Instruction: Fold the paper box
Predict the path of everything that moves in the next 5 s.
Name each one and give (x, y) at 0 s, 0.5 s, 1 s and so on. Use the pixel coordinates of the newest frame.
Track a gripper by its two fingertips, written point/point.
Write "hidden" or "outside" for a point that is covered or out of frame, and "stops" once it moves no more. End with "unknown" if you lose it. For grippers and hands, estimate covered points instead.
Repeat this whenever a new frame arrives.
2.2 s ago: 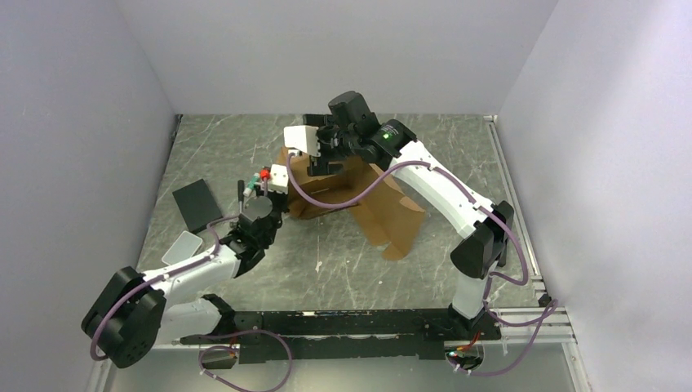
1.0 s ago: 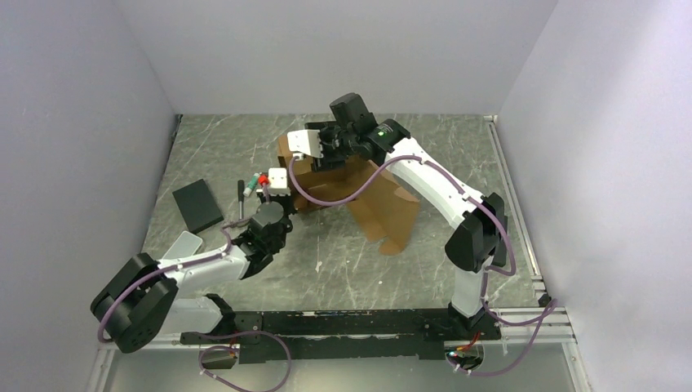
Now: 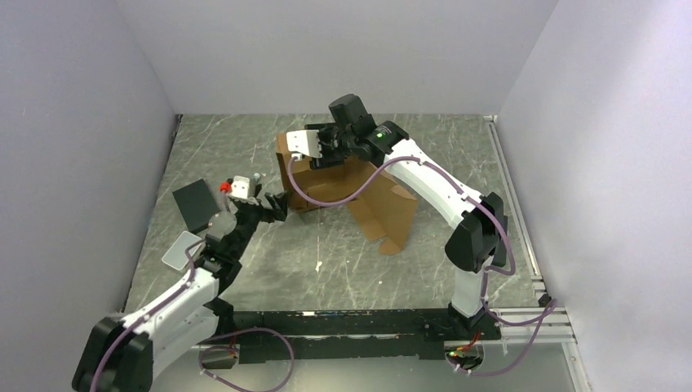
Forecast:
brown cardboard box: (348, 187) (348, 187) (347, 183) (346, 181) (344, 179) (341, 177) (338, 176) stops
robot's left gripper: (262, 185)/(288, 190) (273, 167)/(297, 174) (279, 162)/(298, 168) (278, 160)/(296, 166) (279, 160)/(296, 166) (280, 160)/(296, 166) (283, 156)/(298, 162) (277, 156)/(295, 162) (267, 161)/(289, 167) (266, 162)/(289, 168) (271, 151)/(292, 157)
robot's right gripper: (320, 158)/(317, 139) (320, 159)/(318, 140) (320, 164)/(317, 139) (330, 168)/(337, 129) (387, 205)/(405, 177) (394, 213)/(400, 205) (384, 206)/(384, 206) stops

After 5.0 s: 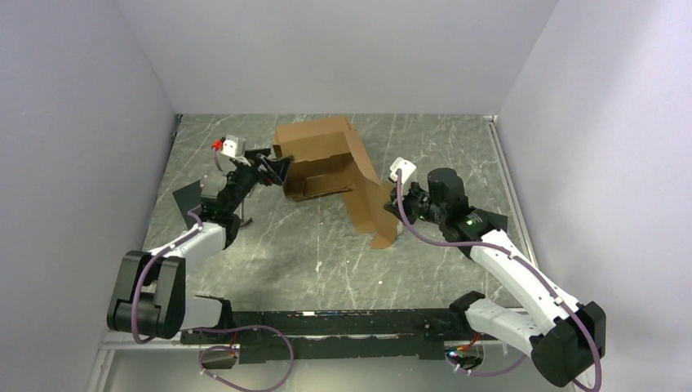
brown cardboard box: (335, 173) (333, 173) (333, 170) (332, 167) (327, 164) (325, 164) (325, 164) (326, 163) stops
robot's left gripper: (271, 150)/(292, 156) (278, 145)/(290, 148) (277, 138)/(290, 141) (278, 136)/(292, 139) (280, 134)/(293, 137) (275, 149)/(292, 154) (255, 164)/(281, 167) (252, 168)/(277, 168) (253, 159)/(277, 160) (251, 151)/(276, 152) (252, 137)/(276, 139)
robot's right gripper: (385, 206)/(385, 206) (374, 207)/(374, 206) (368, 206)/(368, 205) (362, 204)/(363, 203) (354, 203)/(354, 202) (365, 216)/(377, 199) (369, 234)/(381, 207) (359, 225)/(371, 205) (367, 205)/(369, 203) (371, 197)/(372, 196) (372, 198)/(372, 197)

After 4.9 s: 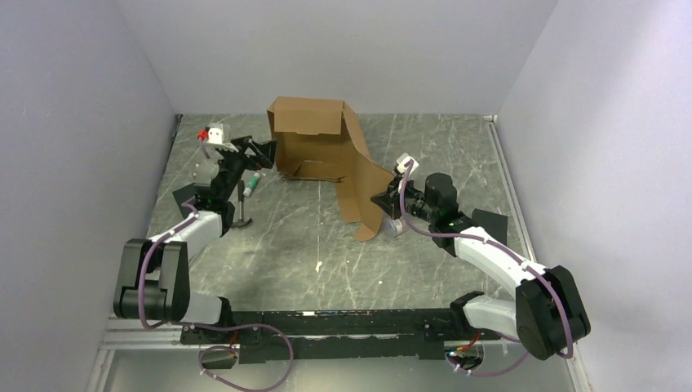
robot's left gripper: (252, 137)/(276, 139) (261, 124)/(282, 130) (261, 115)/(279, 122) (267, 115)/(280, 120) (275, 112)/(283, 116) (278, 106)/(287, 110) (283, 104)/(293, 109) (287, 105)/(297, 110) (289, 108)/(299, 113) (261, 125)/(281, 131) (269, 119)/(286, 124)
robot's right gripper: (372, 197)/(372, 197) (371, 198)/(372, 198) (366, 200)/(366, 200) (362, 200)/(362, 199) (359, 201)/(359, 200) (357, 203)/(358, 202) (356, 205)/(357, 204) (355, 206)/(355, 205) (358, 204)/(359, 203) (367, 200)/(368, 199) (367, 201)/(367, 200)

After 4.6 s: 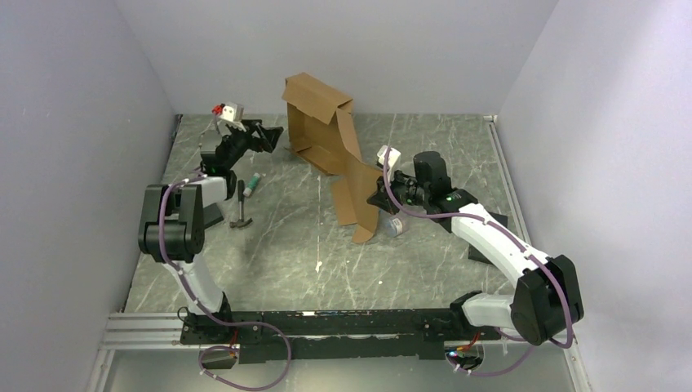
brown cardboard box: (333, 151) (333, 151) (334, 154) (337, 165) (341, 177) (333, 186) (327, 191) stops
robot's left gripper: (262, 121)/(282, 128) (272, 117)/(287, 123) (287, 112)/(296, 116) (289, 127)/(289, 127) (291, 164)/(291, 164) (272, 185)/(272, 185) (266, 197)/(274, 197) (247, 195)/(273, 193) (253, 195)/(280, 195) (239, 177)/(257, 176) (248, 179)/(254, 178)
robot's right gripper: (368, 200)/(368, 199) (366, 202)/(367, 202) (365, 204)/(365, 203) (372, 200)/(373, 199) (387, 211)/(388, 210) (385, 221)/(385, 220) (384, 230)/(385, 229) stops

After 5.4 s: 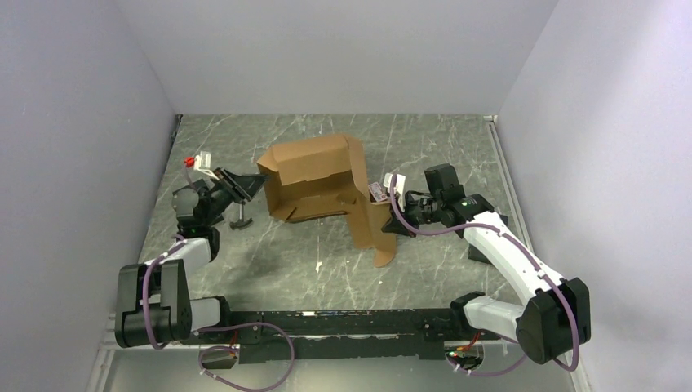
robot's left gripper: (266, 176)/(269, 176) (284, 178)/(287, 179) (278, 180)/(291, 183) (256, 186)/(279, 191) (261, 178)/(284, 183) (247, 173)/(272, 180) (245, 176)/(271, 180) (242, 174)/(268, 178) (240, 174)/(267, 177) (238, 174)/(265, 177) (213, 167)/(239, 166)
robot's right gripper: (382, 229)/(383, 228) (379, 233)/(379, 232) (381, 230)/(381, 229) (380, 229)/(381, 227) (380, 236)/(380, 234) (389, 239)/(392, 224) (383, 231)/(390, 212) (384, 221)/(394, 201) (390, 200)/(391, 198) stops

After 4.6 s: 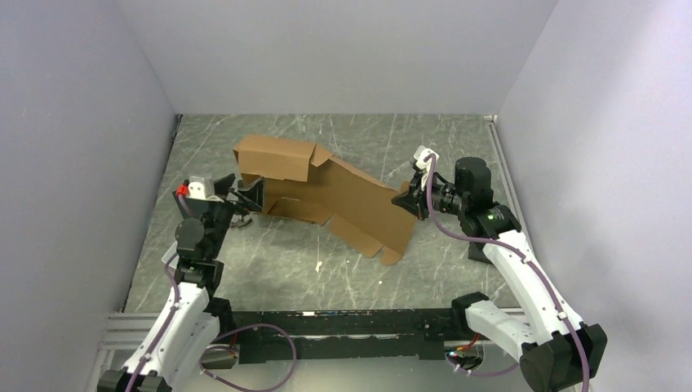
robot's left gripper: (234, 174)/(262, 177) (207, 167)/(228, 164) (216, 158)/(228, 162) (226, 156)/(240, 164) (239, 163)/(254, 172) (243, 170)/(260, 176) (244, 172)/(262, 177) (245, 172)/(264, 178) (247, 174)/(265, 180) (246, 175)/(264, 179) (239, 174)/(253, 174)
robot's right gripper: (393, 199)/(393, 199) (394, 197)/(395, 197) (394, 197)/(395, 197) (393, 197)/(393, 197) (391, 194)/(391, 193) (388, 195)/(388, 195) (379, 209)/(379, 208) (380, 206)/(380, 206) (373, 212)/(373, 212) stops

